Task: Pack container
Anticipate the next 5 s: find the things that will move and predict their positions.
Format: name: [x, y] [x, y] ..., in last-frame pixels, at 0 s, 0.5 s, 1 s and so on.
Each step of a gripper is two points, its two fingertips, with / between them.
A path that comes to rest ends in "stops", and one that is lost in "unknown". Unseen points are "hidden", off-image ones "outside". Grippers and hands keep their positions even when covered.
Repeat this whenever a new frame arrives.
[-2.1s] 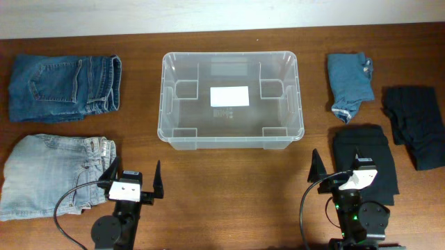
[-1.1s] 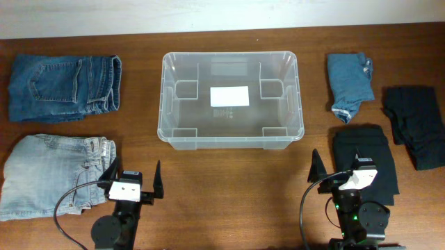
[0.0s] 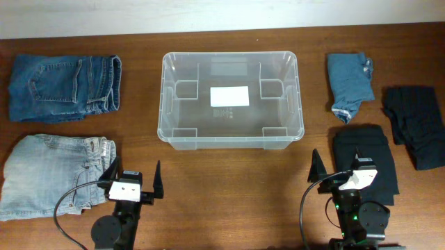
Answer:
small blue folded garment: [350, 85] [350, 85] [350, 85] [350, 85] [350, 85] [350, 85] [350, 81] [350, 66] [349, 52] [303, 49] [238, 72]
robot's right gripper: [316, 150]/[351, 149] [316, 147]/[353, 142] [350, 108]/[401, 103] [356, 67]/[388, 72] [335, 85]/[367, 80] [334, 91]/[363, 81] [335, 87]/[360, 79] [350, 89]/[350, 89] [358, 51]/[358, 51] [304, 40]/[304, 40] [241, 63]/[241, 63]

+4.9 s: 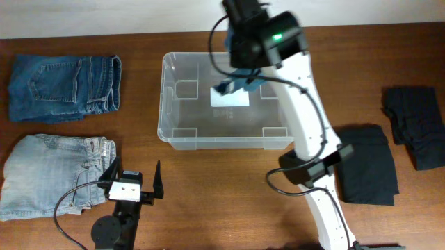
small blue folded garment: [243, 66] [224, 90] [217, 96] [206, 105] [202, 107] [201, 106] [200, 106] [198, 109] stops
robot's right gripper: [251, 55]/[251, 55] [231, 82]/[231, 82] [215, 92]/[215, 92] [203, 107]/[209, 106] [178, 111]/[196, 106] [191, 86]/[207, 82] [200, 91]/[203, 90] [195, 104]/[199, 103] [193, 101]/[201, 99] [196, 133]/[204, 131] [185, 113]/[193, 110]

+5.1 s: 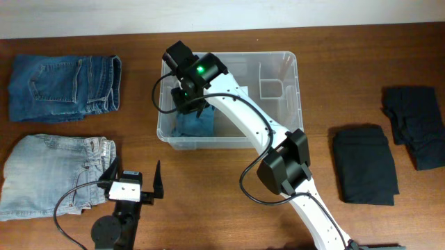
robot's right gripper: [184, 108]/[192, 105] [191, 122]/[197, 120] [186, 125]/[188, 124] [195, 91]/[198, 90] [188, 99]/[191, 99] [193, 103]/[195, 102] [205, 98]/[206, 98] [213, 100]/[215, 100] [201, 101]/[202, 101] [207, 93]/[210, 92] [199, 127]/[202, 126]

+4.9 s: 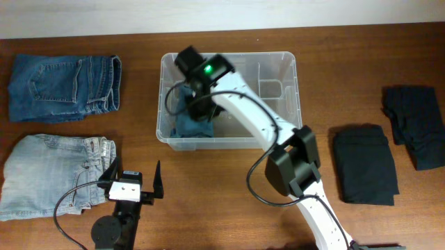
robot's right gripper: [201, 117]/[204, 116] [196, 135]/[199, 134] [183, 127]/[186, 126] [182, 137]/[184, 136] [197, 90]/[201, 89] [193, 105]/[197, 104] [195, 80]/[213, 75] [324, 26]/[367, 34] [388, 65]/[424, 83] [398, 98]/[432, 110] [388, 110]/[422, 117]

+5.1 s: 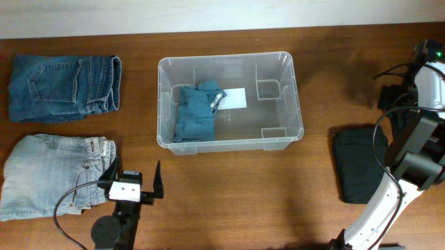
narrow black folded garment: [416, 125] [416, 125] [416, 125] [416, 125] [416, 123] [413, 119] [401, 99] [373, 53] [278, 56] [256, 81] [240, 102]
robot's right gripper: [387, 110]/[421, 117] [383, 117]/[417, 120] [386, 121]/[419, 124] [382, 117]/[412, 125] [388, 119]/[411, 124] [400, 120]/[406, 122] [384, 94]/[384, 94] [383, 31]/[383, 31] [279, 41]/[280, 41] [255, 67]/[255, 67] [231, 94]/[231, 94]

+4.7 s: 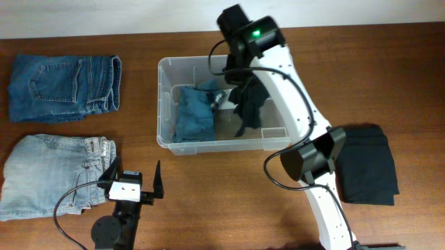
narrow black folded garment: [248, 95] [234, 107] [233, 107] [233, 107] [234, 108] stops
robot's right gripper: [245, 81]/[245, 81] [226, 98]/[228, 98] [211, 94]/[229, 94] [217, 80]/[217, 80] [219, 108]/[220, 108] [224, 100]/[225, 100] [223, 125]/[223, 125] [210, 83]/[212, 83] [213, 91]/[215, 90] [214, 91]/[216, 91] [211, 93]/[212, 93]

